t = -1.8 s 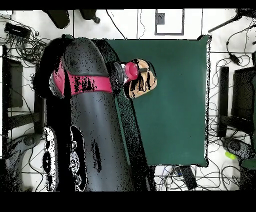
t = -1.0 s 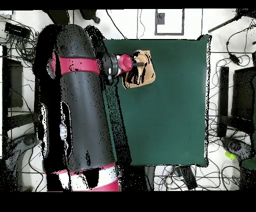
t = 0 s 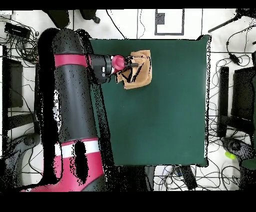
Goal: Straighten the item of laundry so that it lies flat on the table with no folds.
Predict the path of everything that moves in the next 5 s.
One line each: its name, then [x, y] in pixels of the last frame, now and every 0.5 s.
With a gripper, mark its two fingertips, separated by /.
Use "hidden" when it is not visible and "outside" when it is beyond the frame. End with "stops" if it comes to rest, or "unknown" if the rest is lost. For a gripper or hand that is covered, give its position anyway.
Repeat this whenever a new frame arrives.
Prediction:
tan towel: [136, 70] [135, 71] hidden [128, 36] [154, 50] [139, 75] [117, 78] [131, 77] [160, 72] [135, 67] [148, 74]
gripper: [137, 65]/[137, 65] [129, 67]/[129, 67] [115, 51]/[115, 51] [139, 23]/[139, 23] [169, 45]/[169, 45] [145, 70]/[145, 70] [118, 77]/[118, 77] [148, 73]/[148, 73] [160, 68]/[160, 68] [147, 62]/[147, 62] [148, 75]/[148, 75]

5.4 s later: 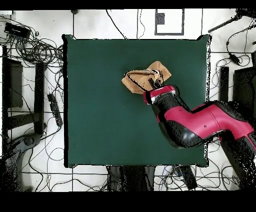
tan towel: [146, 78] [146, 78] [146, 78] [146, 79] [163, 84] [197, 99] [219, 96] [222, 86] [194, 70] [160, 65] [157, 73]
gripper: [152, 79]/[152, 79] [155, 74]/[155, 74] [153, 75]/[153, 75] [157, 75]/[157, 75] [187, 89]/[187, 89] [224, 113]/[224, 113] [239, 102]/[239, 102] [242, 91]/[242, 91] [207, 70]/[207, 70] [175, 67]/[175, 67] [172, 79]/[172, 79]

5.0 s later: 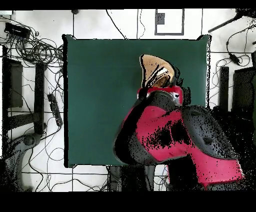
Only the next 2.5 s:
tan towel: [157, 73] [177, 82] [184, 91] [176, 90] [163, 99] [152, 95]
gripper: [172, 79]/[172, 79] [190, 88]/[190, 88] [212, 95]/[212, 95] [189, 94]/[189, 94] [169, 107]/[169, 107] [161, 105]/[161, 105]

